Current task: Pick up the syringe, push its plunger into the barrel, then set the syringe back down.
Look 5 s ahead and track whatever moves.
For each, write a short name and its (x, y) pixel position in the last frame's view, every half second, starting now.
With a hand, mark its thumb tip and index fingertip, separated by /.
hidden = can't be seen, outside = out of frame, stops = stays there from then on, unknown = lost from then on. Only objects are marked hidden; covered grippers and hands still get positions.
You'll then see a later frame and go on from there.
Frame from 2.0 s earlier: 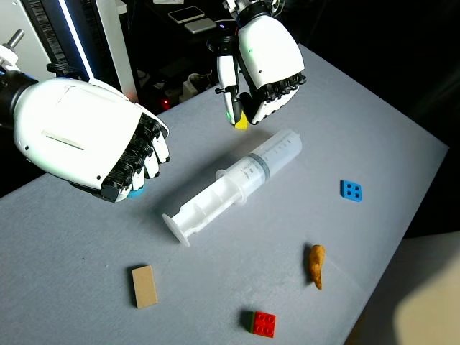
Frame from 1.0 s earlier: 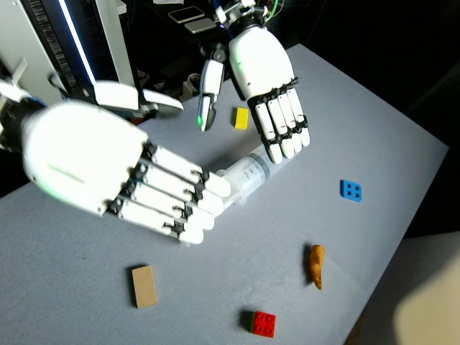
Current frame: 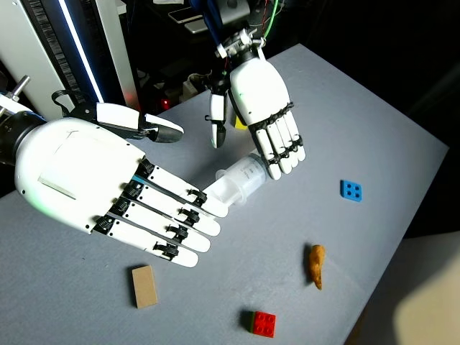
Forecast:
large translucent plastic syringe: (236, 183) (236, 183) (236, 183) (236, 183) (236, 183) (236, 183) (236, 183) (235, 181) (229, 177) (219, 175) (228, 174)
left robot hand: (183, 132)/(228, 212) (183, 130)/(228, 211) (184, 128)/(228, 210) (184, 127)/(229, 209) (184, 127)/(229, 209) (184, 127)/(229, 209) (184, 127)/(229, 208) (184, 127)/(228, 208) (185, 129)/(224, 218) (187, 137)/(216, 242) (178, 145)/(194, 259)
right robot hand: (217, 147)/(276, 179) (219, 153)/(276, 184) (220, 158)/(275, 189) (222, 163)/(275, 194) (223, 166)/(276, 197) (223, 168)/(277, 201) (225, 169)/(275, 201) (227, 168)/(268, 196) (221, 164)/(253, 188) (216, 160)/(244, 191) (227, 157)/(254, 192)

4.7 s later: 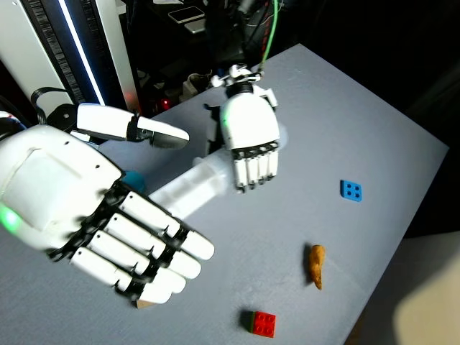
large translucent plastic syringe: (215, 174) (237, 174) (259, 173) (267, 173) (271, 172) (274, 171) (276, 168) (279, 164) (286, 155) (289, 149) (281, 149)
left robot hand: (188, 139)/(213, 252) (171, 148)/(182, 264) (154, 157)/(151, 275) (173, 153)/(169, 265) (200, 143)/(201, 247) (224, 133)/(228, 232) (233, 123)/(238, 221) (244, 113)/(248, 205) (259, 99)/(264, 186) (263, 88)/(271, 173) (248, 97)/(258, 185)
right robot hand: (213, 158)/(240, 192) (235, 156)/(263, 192) (257, 155)/(285, 192) (263, 154)/(294, 191) (264, 153)/(298, 190) (265, 152)/(302, 189) (265, 152)/(301, 187) (264, 153)/(299, 185) (263, 153)/(296, 186) (259, 152)/(290, 187) (251, 153)/(280, 189)

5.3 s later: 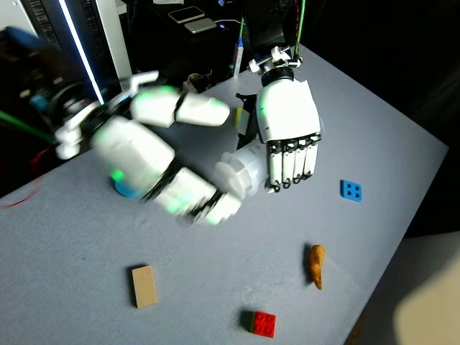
large translucent plastic syringe: (272, 150) (263, 157) (253, 164) (252, 171) (252, 181) (244, 186) stops
left robot hand: (229, 113)/(240, 203) (220, 120)/(244, 206) (211, 127)/(248, 208) (208, 142)/(249, 217) (206, 147)/(248, 216) (206, 146)/(248, 216) (206, 146)/(248, 216) (203, 147)/(247, 215) (201, 156)/(231, 210) (199, 169)/(203, 200) (199, 170)/(198, 198)
right robot hand: (241, 154)/(269, 192) (232, 161)/(258, 197) (223, 167)/(247, 201) (222, 176)/(249, 210) (221, 182)/(253, 220) (195, 185)/(251, 234) (198, 173)/(266, 223) (228, 153)/(304, 183) (245, 142)/(305, 152) (252, 140)/(277, 138) (256, 139)/(272, 134)

